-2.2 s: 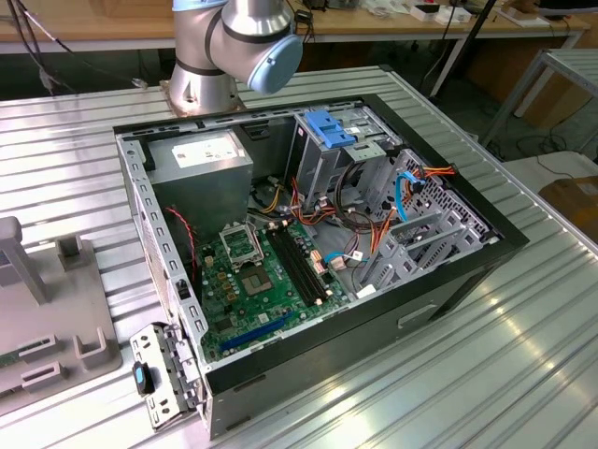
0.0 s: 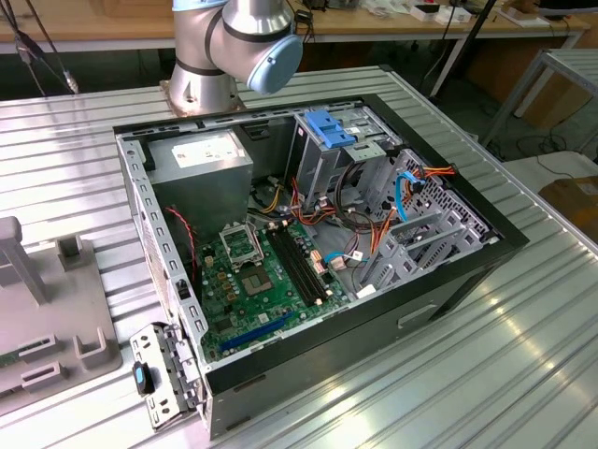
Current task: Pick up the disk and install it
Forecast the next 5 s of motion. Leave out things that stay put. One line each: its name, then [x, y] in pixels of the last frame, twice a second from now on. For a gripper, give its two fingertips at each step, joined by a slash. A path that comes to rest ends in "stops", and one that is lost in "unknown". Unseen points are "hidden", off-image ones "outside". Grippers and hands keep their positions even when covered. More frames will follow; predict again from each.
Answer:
hard disk in blue caddy: hidden hidden hidden hidden hidden hidden [5, 139] [7, 135] [10, 127] [13, 117] [15, 110]

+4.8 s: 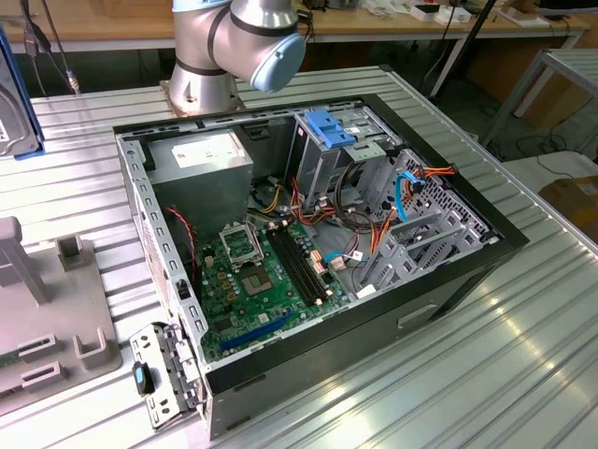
hard disk in blue caddy: [15, 110] [16, 109] [17, 107] [18, 102] [21, 97] [27, 93] [34, 88] [40, 83] [45, 81] [47, 80] [50, 79]

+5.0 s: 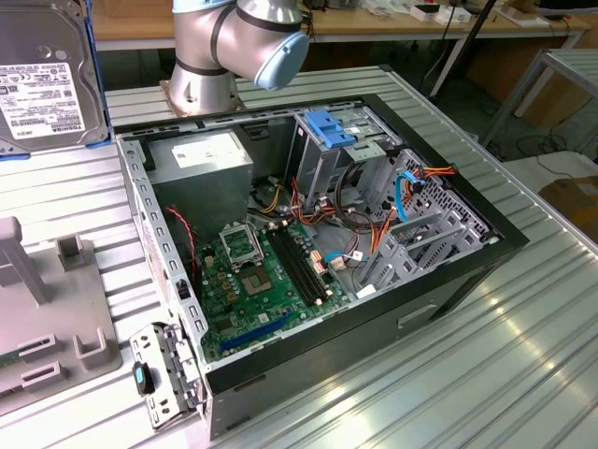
hard disk in blue caddy: [50, 79] [62, 74] [76, 72] [99, 70] [126, 68] [142, 67] [158, 66] [185, 64] [214, 62] [217, 62] [220, 62]
gripper: outside [7, 15]/[11, 30] [29, 14]/[34, 29] [70, 13]/[76, 28] [95, 12]/[102, 27] [126, 12]/[134, 26] [127, 12]/[135, 25] [150, 11]/[158, 25] [188, 11]/[198, 23] stops

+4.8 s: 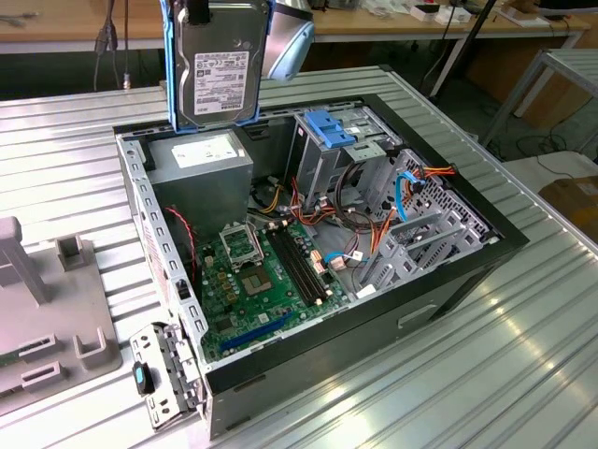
hard disk in blue caddy: [218, 62] [223, 62] [228, 65] [232, 71] [236, 76] [241, 84] [242, 85] [243, 86] [244, 88] [248, 92] [249, 93]
gripper: [191, 11]/[200, 23] [198, 11]/[208, 24] [203, 18]/[213, 31] [208, 25]/[218, 39] [209, 26]/[219, 39] [214, 32]/[224, 46] [215, 34]/[225, 48] [215, 34]/[226, 48] [217, 36]/[227, 50] [220, 40]/[230, 55] [221, 42]/[232, 57]

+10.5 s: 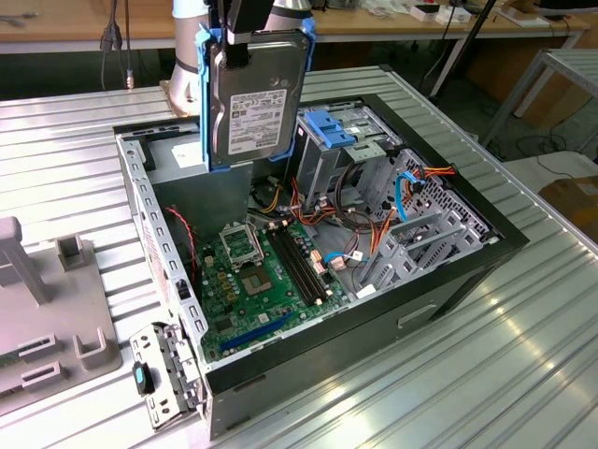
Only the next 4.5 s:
hard disk in blue caddy: [254, 101] [259, 100] [262, 100] [262, 100] [264, 100] [272, 99] [280, 98] [283, 101] [287, 104] [288, 106]
gripper: [226, 50]/[238, 65] [234, 50]/[245, 65] [235, 50]/[246, 65] [235, 50]/[246, 65] [235, 50]/[246, 65] [247, 49]/[258, 64] [255, 49]/[267, 64] [260, 54]/[272, 69] stops

